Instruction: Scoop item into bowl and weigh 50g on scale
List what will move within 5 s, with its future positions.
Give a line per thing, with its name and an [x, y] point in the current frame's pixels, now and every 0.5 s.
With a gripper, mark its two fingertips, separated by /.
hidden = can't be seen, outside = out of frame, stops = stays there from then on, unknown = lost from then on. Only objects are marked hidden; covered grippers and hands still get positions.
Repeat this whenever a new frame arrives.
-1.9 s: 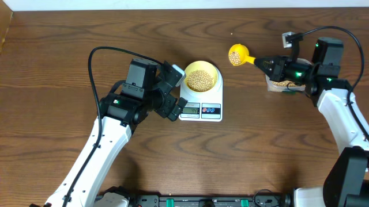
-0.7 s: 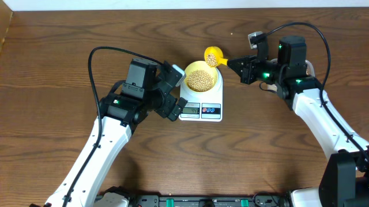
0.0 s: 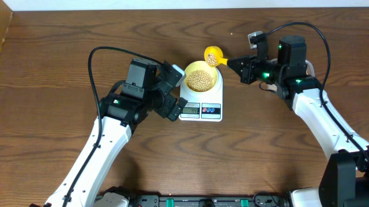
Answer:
yellow scoop: [218, 58] [217, 59] [211, 61] [209, 61] [209, 61] [209, 61] [209, 61] [209, 61] [209, 61] [209, 62] [209, 64]
robot's right gripper: [228, 63]/[228, 63] [228, 63]/[228, 63] [221, 66]/[221, 66] [220, 66]/[220, 66] [220, 66]/[220, 66] [220, 66]/[220, 66] [220, 66]/[220, 66] [220, 66]/[220, 66] [220, 66]/[220, 66] [220, 68]/[220, 68] [221, 71]/[221, 71]

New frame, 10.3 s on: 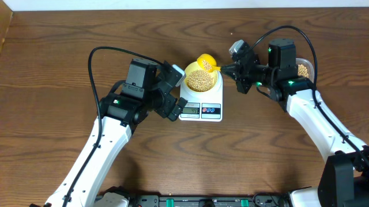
yellow scoop: [210, 64] [210, 64] [210, 64] [210, 64] [210, 64] [210, 64] [210, 66] [210, 67] [206, 70] [207, 72] [205, 76]
robot's right gripper: [222, 69]/[222, 69] [222, 69]/[222, 69] [222, 69]/[222, 69] [222, 69]/[222, 69] [222, 69]/[222, 69] [222, 69]/[222, 69] [222, 69]/[222, 69] [222, 71]/[222, 71] [216, 74]/[216, 74] [217, 76]/[217, 76] [216, 79]/[216, 79]

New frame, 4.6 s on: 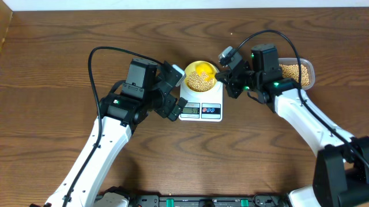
yellow scoop: [208, 72] [204, 77] [201, 81] [198, 86] [199, 80] [206, 73] [213, 70] [215, 70] [214, 70] [211, 72] [210, 73]
robot's right gripper: [216, 77]/[216, 77] [216, 79]/[216, 79] [210, 85]/[210, 85] [208, 88]/[208, 88] [211, 81]/[211, 81] [216, 78]/[216, 78] [227, 73]/[227, 73] [226, 73]/[226, 73] [223, 73]/[223, 73] [219, 76]/[219, 76] [220, 79]/[220, 79]

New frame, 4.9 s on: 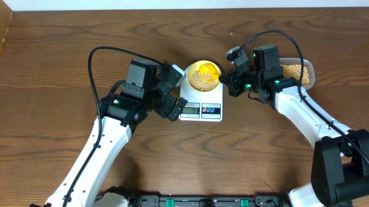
yellow scoop: [211, 73] [208, 74] [206, 75] [205, 74] [204, 74] [203, 70] [203, 66] [216, 53] [250, 28] [278, 32] [290, 48]
robot's right gripper: [220, 78]/[220, 78] [216, 81]/[216, 81] [215, 83]/[215, 83] [210, 87]/[210, 87] [215, 80]/[215, 80] [217, 77]/[217, 77] [216, 74]/[216, 74] [223, 56]/[223, 56] [257, 34]/[257, 34] [288, 42]/[288, 42] [308, 54]/[308, 54]

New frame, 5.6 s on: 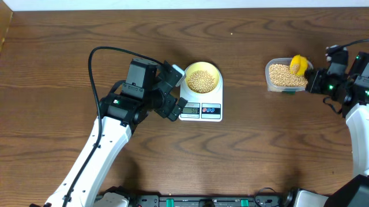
yellow scoop: [301, 67] [306, 72] hidden hidden hidden [296, 79] stops
robot's right gripper: [306, 74]/[306, 74] [299, 76]/[299, 76] [304, 76]/[304, 76] [295, 76]/[295, 76] [282, 70]/[298, 86] [283, 77]/[309, 88] [289, 81]/[319, 88] [291, 71]/[323, 76] [287, 71]/[318, 76] stops

